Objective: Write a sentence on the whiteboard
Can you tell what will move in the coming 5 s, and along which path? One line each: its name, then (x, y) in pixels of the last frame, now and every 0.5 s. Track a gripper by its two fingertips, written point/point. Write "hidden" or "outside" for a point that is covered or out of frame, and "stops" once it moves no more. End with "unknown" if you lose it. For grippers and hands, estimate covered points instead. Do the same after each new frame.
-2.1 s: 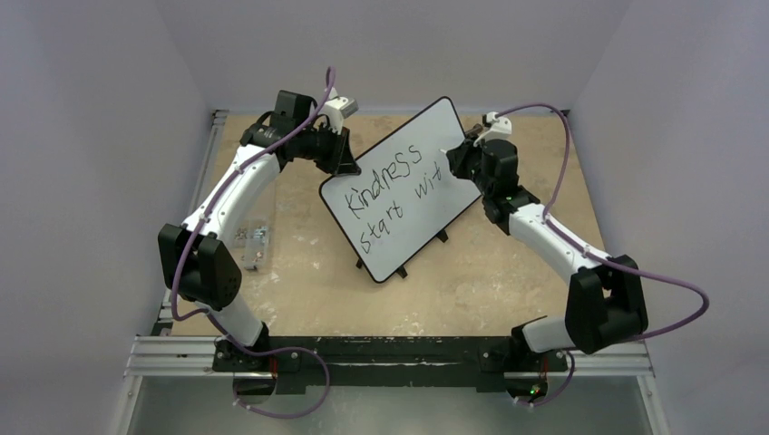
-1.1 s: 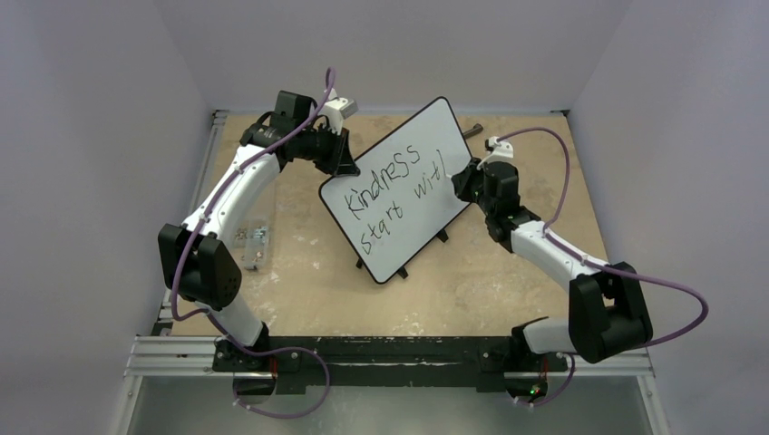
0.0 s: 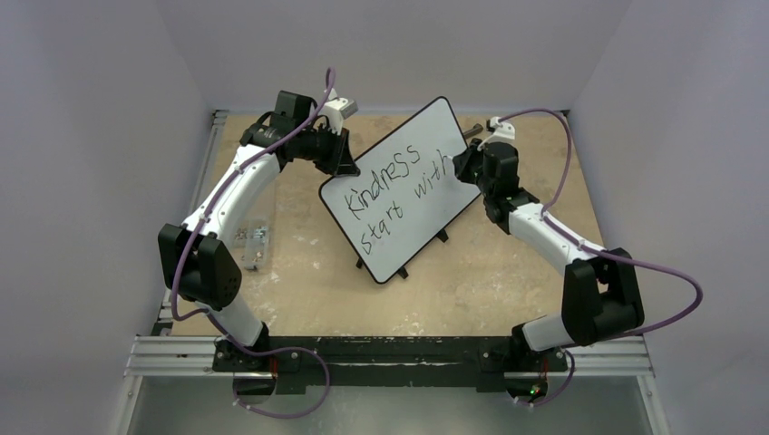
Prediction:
white marker: (457, 162) (460, 172) (466, 173) (462, 181) (442, 204) (425, 224) (412, 241) (412, 240) (416, 238) (421, 238) (420, 227)
robot's right gripper: (455, 159)/(458, 159) (458, 170)/(460, 170) (463, 170)/(466, 170) (462, 176)/(465, 177) (442, 200)/(445, 200) (418, 236)/(420, 234) (411, 240)/(413, 239) (413, 236)/(415, 235) (415, 236)/(418, 235) (421, 234)/(423, 233) (418, 223)/(420, 222)

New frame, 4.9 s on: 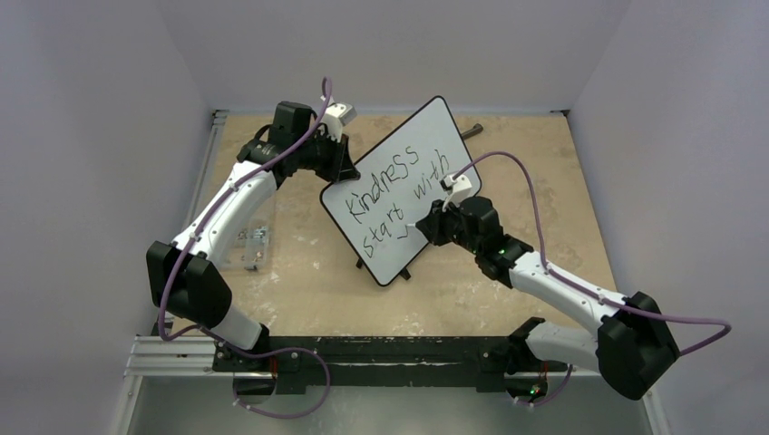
robot's right gripper: (418, 223)/(421, 222) (421, 231)/(424, 230) (423, 238)/(425, 238) (413, 237)/(415, 236) (416, 226)/(418, 225) (422, 224)/(425, 223) (423, 221)/(426, 220) (422, 219)/(425, 218) (424, 221)/(426, 220) (426, 215)/(428, 214) (423, 212)/(426, 211)

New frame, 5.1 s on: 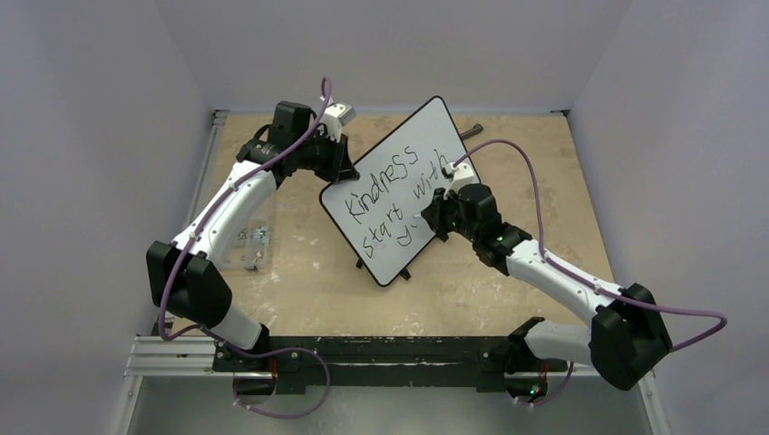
robot's right gripper: (423, 212)/(426, 212) (421, 220)/(424, 219) (423, 217)/(425, 217) (425, 214)/(428, 214) (427, 221)/(430, 220) (430, 220)/(433, 219) (430, 214)/(432, 213) (428, 208)/(431, 207) (434, 221)/(436, 221) (434, 212)/(437, 212) (431, 198)/(434, 198)

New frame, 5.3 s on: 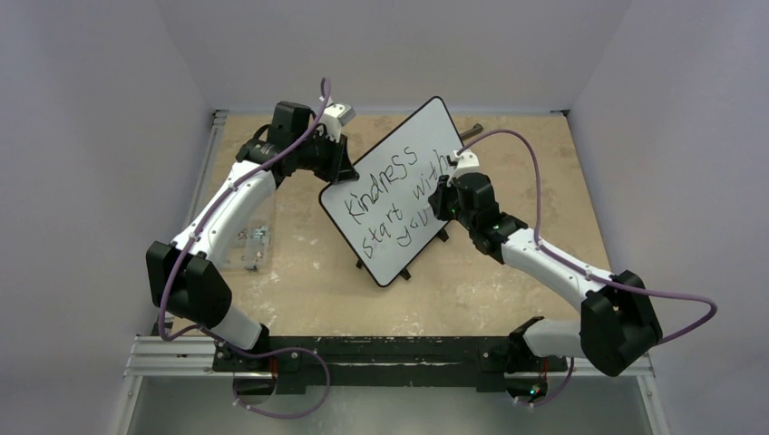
whiteboard: (404, 191) (404, 191) (404, 191) (403, 192) (401, 194) (398, 203) (398, 205) (396, 205) (399, 206) (421, 207) (440, 207)
white marker: (435, 202) (439, 205) (444, 208) (448, 210) (449, 213) (451, 217) (452, 217) (452, 217) (454, 216) (467, 205) (475, 202)
robot's left gripper: (354, 176)/(356, 176) (354, 176)/(356, 177) (354, 176)/(356, 177) (353, 177)/(355, 178) (350, 178)/(352, 179) (338, 194)/(344, 197) (337, 195)/(344, 199) (334, 196)/(343, 204) (336, 199)/(344, 206) (367, 201)/(375, 205) (398, 200)/(409, 209)
robot's right gripper: (431, 198)/(434, 198) (436, 212)/(439, 212) (438, 209)/(442, 208) (446, 204)/(449, 204) (448, 205)/(451, 204) (448, 210)/(451, 210) (449, 213)/(452, 212) (449, 213)/(452, 213) (450, 213)/(453, 213) (469, 195)/(472, 195) (479, 196)/(483, 196)

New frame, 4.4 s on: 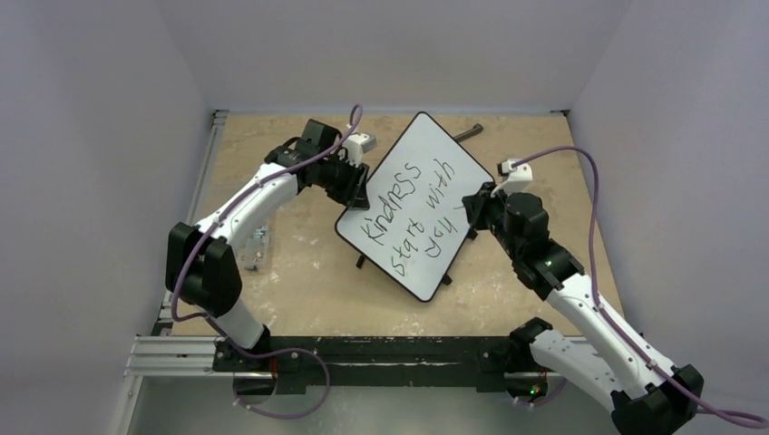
whiteboard: (418, 207) (438, 207) (449, 207) (449, 207) (449, 207) (450, 207) (448, 205) (449, 205) (453, 208) stops
robot's left gripper: (361, 202)/(369, 206) (398, 199)/(407, 206) (391, 195)/(411, 212) (340, 199)/(365, 216) (339, 232)/(358, 243) (352, 243)/(367, 252) (356, 247)/(367, 252) (346, 249)/(363, 259) (346, 250)/(361, 260) (352, 253)/(365, 260) (342, 254)/(361, 260)

